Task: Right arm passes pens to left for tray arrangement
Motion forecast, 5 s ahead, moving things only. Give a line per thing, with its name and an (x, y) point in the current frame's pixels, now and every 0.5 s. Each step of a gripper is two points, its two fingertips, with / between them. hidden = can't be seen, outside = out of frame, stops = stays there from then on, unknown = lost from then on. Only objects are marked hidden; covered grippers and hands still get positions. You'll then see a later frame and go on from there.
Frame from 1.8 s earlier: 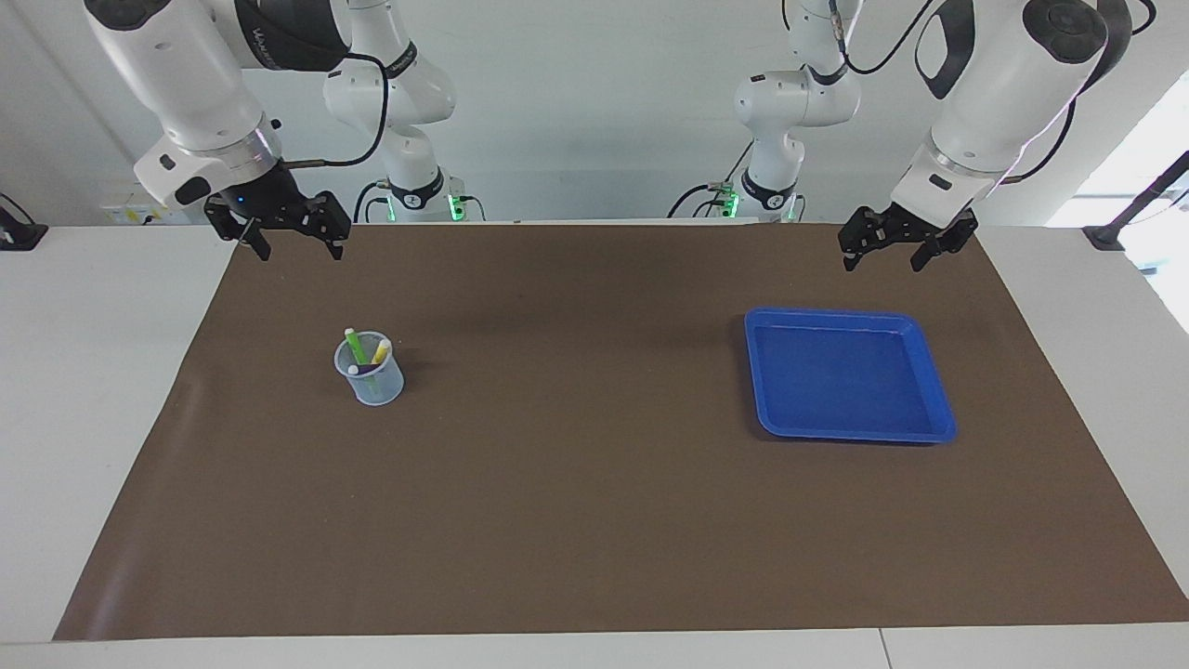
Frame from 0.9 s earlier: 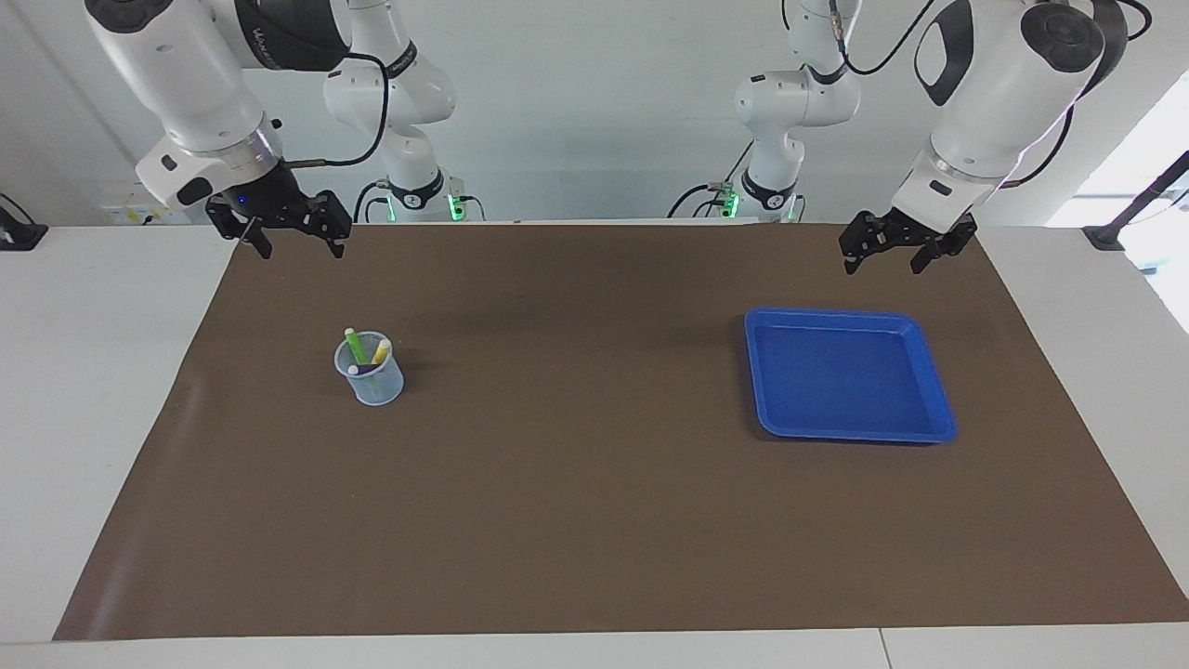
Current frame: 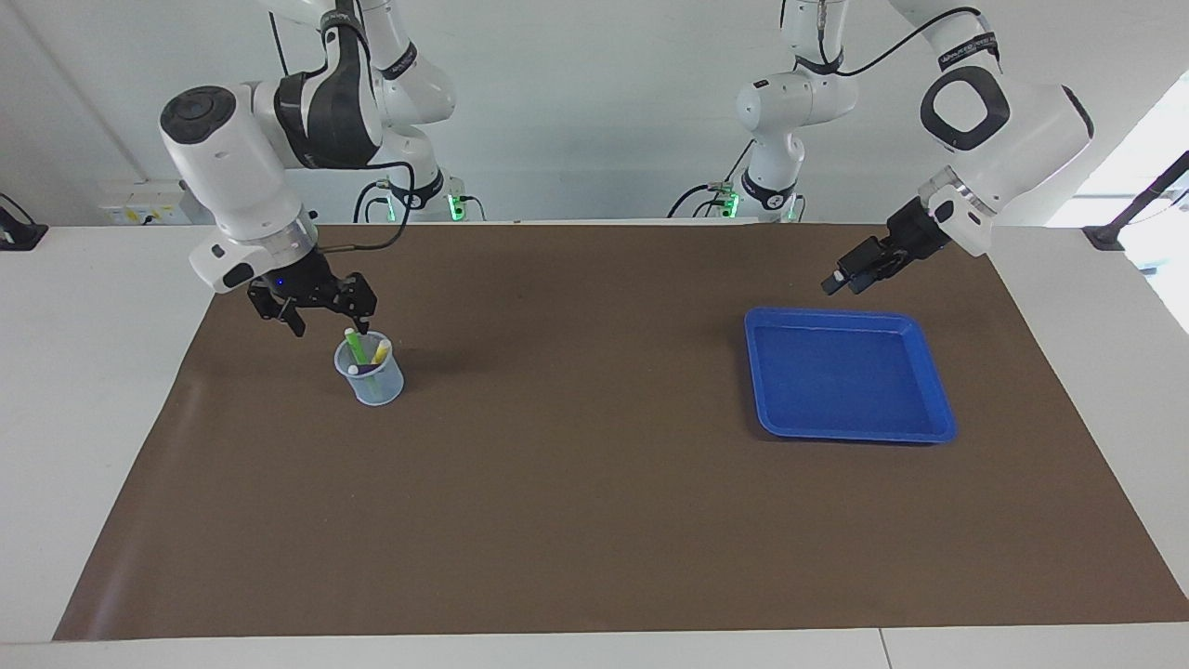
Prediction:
purple pen: (368, 381) (368, 381) (368, 381) (366, 381) (363, 379) (362, 376) (344, 322) (432, 301) (532, 285) (632, 269) (686, 271)
robot's left gripper: (829, 291)/(853, 291) (834, 307)/(831, 300) (836, 310)/(830, 300) (836, 311)/(830, 301) (836, 312)/(830, 302) (836, 312)/(829, 301) (784, 308)/(781, 292) (743, 304)/(741, 283) (745, 305)/(741, 282) (750, 296)/(741, 270) (736, 264)/(724, 236)
robot's right gripper: (304, 333)/(363, 331) (325, 369)/(376, 368) (336, 374)/(376, 373) (347, 374)/(369, 373) (353, 373)/(363, 372) (344, 370)/(354, 370) (321, 319)/(332, 319) (357, 296)/(367, 297) (491, 275)/(496, 279) (590, 259)/(593, 264) (650, 262)/(653, 269)

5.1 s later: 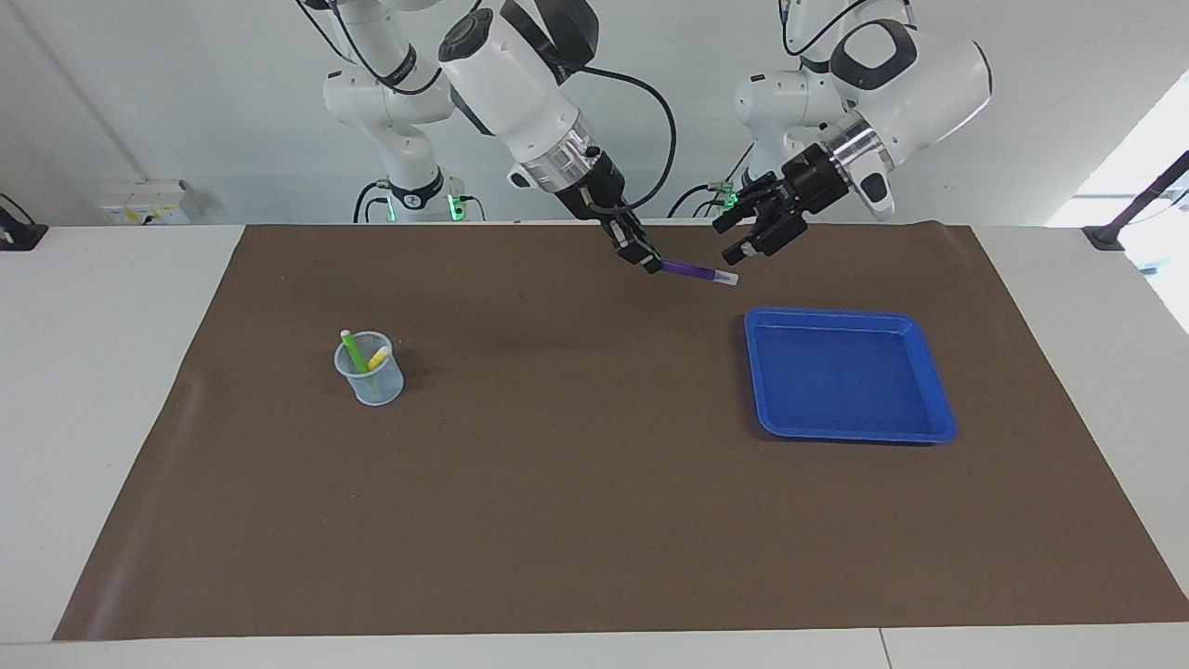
purple pen: (695, 271) (712, 259) (715, 256) (715, 256) (717, 255) (719, 255) (727, 260) (765, 272) (806, 317) (827, 358) (813, 375)
robot's left gripper: (729, 259)/(718, 230) (710, 262)/(701, 230) (724, 273)/(711, 241) (721, 273)/(710, 245) (718, 270)/(712, 256) (720, 269)/(717, 262) (732, 273)/(728, 266) (769, 285)/(766, 279) (827, 330)/(829, 326) (825, 372)/(834, 371) (807, 386)/(815, 386)
robot's right gripper: (655, 262)/(657, 268) (674, 251)/(677, 257) (677, 248)/(680, 255) (677, 248)/(680, 255) (677, 248)/(680, 255) (679, 247)/(682, 253) (669, 242)/(679, 264) (585, 255)/(614, 285) (466, 280)/(516, 297) (342, 312)/(405, 319) (270, 289)/(339, 292)

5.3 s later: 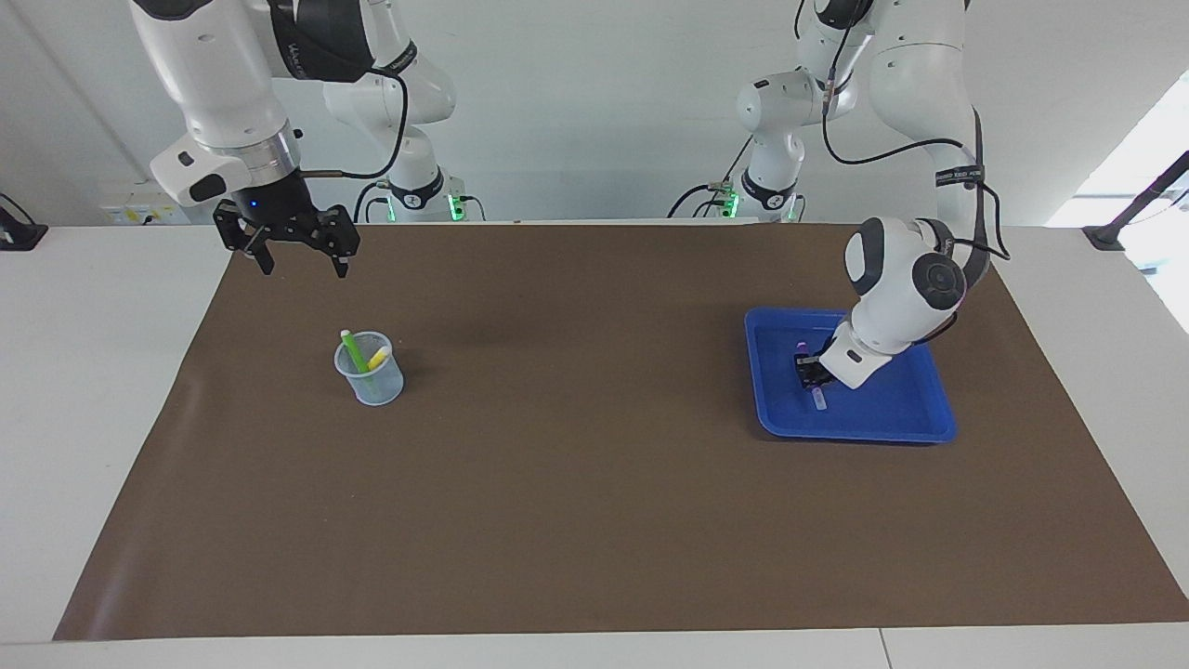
yellow pen: (372, 368) (372, 368) (372, 368) (372, 368) (372, 368) (372, 368) (372, 368) (368, 368) (344, 345) (395, 311) (488, 285)
robot's left gripper: (806, 386)/(816, 386) (794, 382)/(839, 383) (812, 355)/(854, 348) (833, 323)/(846, 307) (866, 318)/(854, 299) (867, 318)/(854, 299) (869, 321)/(855, 301) (869, 321)/(855, 301) (869, 321)/(855, 301) (867, 320)/(853, 300) (860, 322)/(839, 293)
robot's right gripper: (272, 269)/(341, 273) (297, 274)/(365, 275) (333, 316)/(395, 314) (359, 347)/(415, 338) (360, 350)/(409, 340) (368, 353)/(404, 345) (371, 357)/(404, 350) (379, 355)/(390, 353) (349, 334)/(360, 332) (358, 288)/(370, 287) (463, 272)/(471, 274)

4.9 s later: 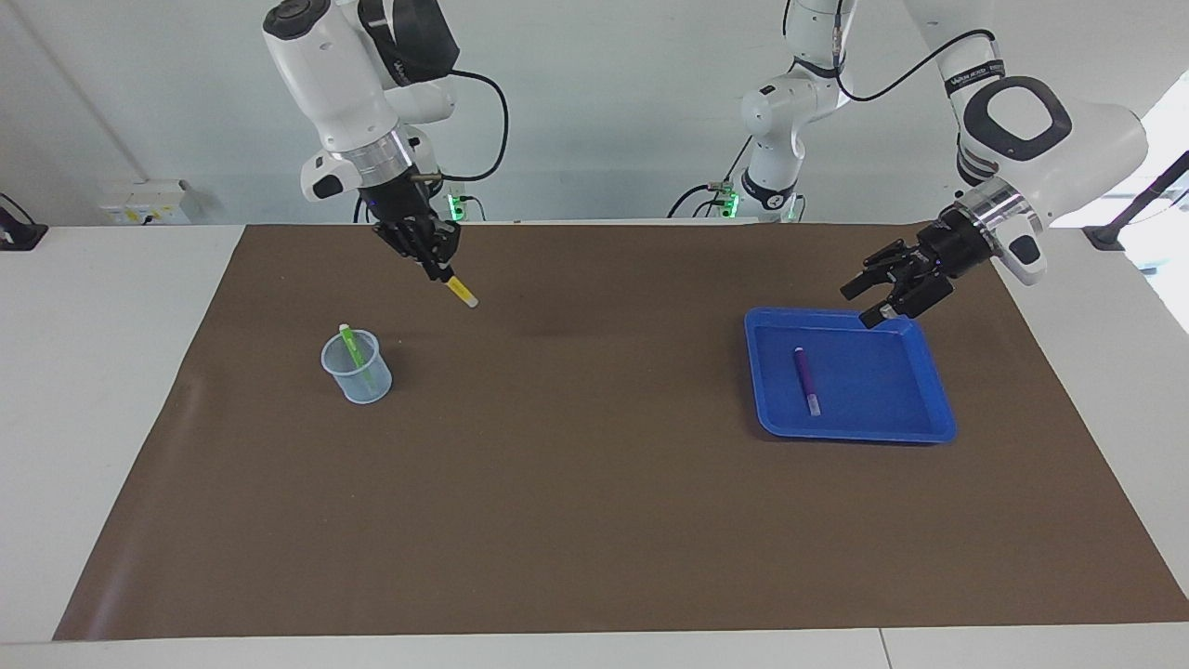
yellow pen: (459, 288) (586, 274) (675, 262) (700, 259) (704, 256) (704, 256) (704, 256) (705, 257) (711, 260) (744, 275) (806, 308)
robot's left gripper: (866, 322)/(848, 297) (777, 309)/(763, 271) (720, 300)/(703, 256) (711, 295)/(694, 253) (712, 287)/(698, 248) (708, 283)/(697, 252) (710, 279)/(700, 250) (707, 271)/(704, 262) (710, 271)/(707, 263) (748, 281)/(746, 274) (818, 301)/(823, 297)
robot's right gripper: (433, 278)/(443, 279) (558, 263)/(563, 267) (645, 255)/(649, 262) (671, 248)/(675, 254) (672, 247)/(676, 253) (672, 247)/(676, 253) (673, 247)/(677, 253) (673, 245)/(677, 251) (669, 242)/(678, 255) (579, 257)/(616, 282) (446, 278)/(499, 289)

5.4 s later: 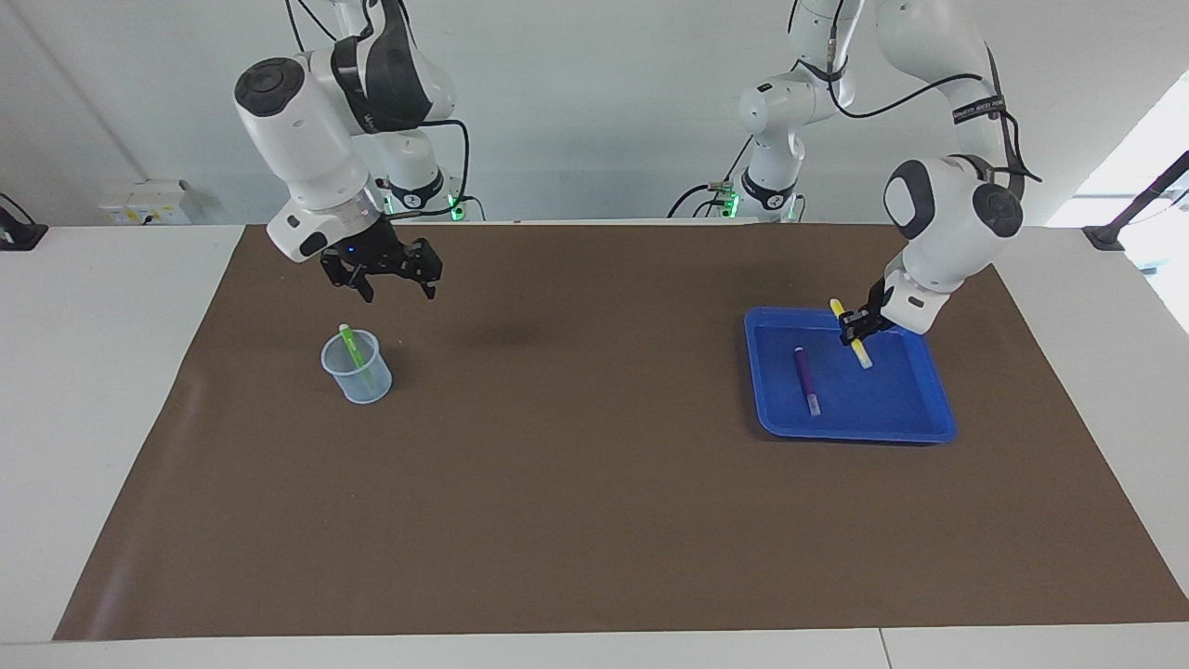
yellow pen: (851, 333) (851, 358) stops
green pen: (357, 357) (357, 357) (357, 357) (358, 358) (358, 357) (353, 324) (439, 283) (544, 253) (634, 241) (691, 239) (709, 233)
robot's left gripper: (846, 342)/(855, 341) (847, 372)/(855, 371) (845, 373)/(859, 371) (833, 372)/(878, 367) (834, 372)/(879, 367) (846, 339)/(893, 333) (816, 293)/(842, 277) (786, 277)/(785, 254) (764, 272)/(745, 243) (737, 258)/(721, 227) (730, 248)/(716, 215)
robot's right gripper: (374, 298)/(431, 295) (323, 326)/(376, 314) (327, 336)/(372, 326) (342, 334)/(358, 331) (344, 334)/(353, 332) (338, 293)/(348, 292) (413, 239)/(423, 238) (538, 211)/(545, 211) (621, 195)/(627, 197) (685, 195)/(691, 199) (708, 191)/(713, 195)

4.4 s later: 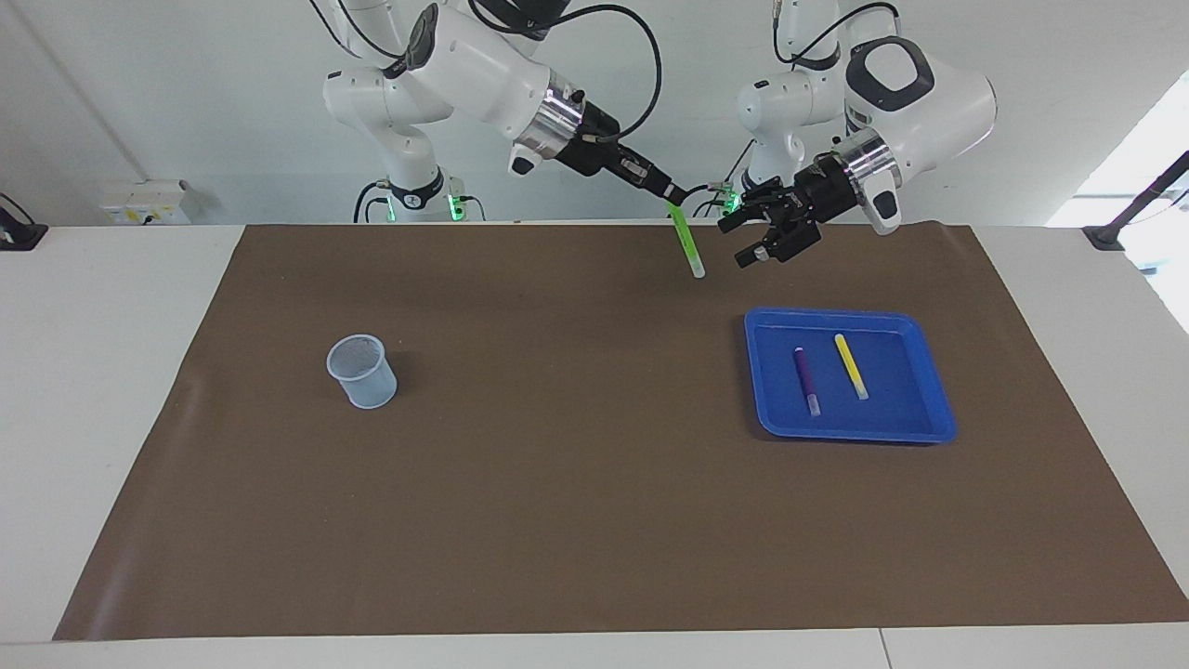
green pen: (687, 240) (705, 234) (719, 230) (719, 229) (723, 226) (735, 231) (774, 264) (830, 313) (879, 356) stops
robot's left gripper: (740, 261)/(723, 230) (731, 249)/(716, 216) (725, 245)/(714, 216) (718, 239)/(713, 225) (718, 234)/(716, 228) (731, 237)/(728, 231) (773, 267)/(774, 264) (850, 326)/(856, 323) (876, 364)/(884, 363) (880, 369)/(888, 367) (868, 369)/(903, 363)
robot's right gripper: (677, 195)/(682, 199) (707, 192)/(712, 196) (710, 188)/(716, 192) (710, 188)/(716, 191) (710, 186)/(718, 191) (628, 209)/(664, 224) (485, 262)/(532, 272) (340, 297)/(401, 301) (257, 267)/(326, 270) (257, 236)/(328, 240) (272, 230)/(341, 235)

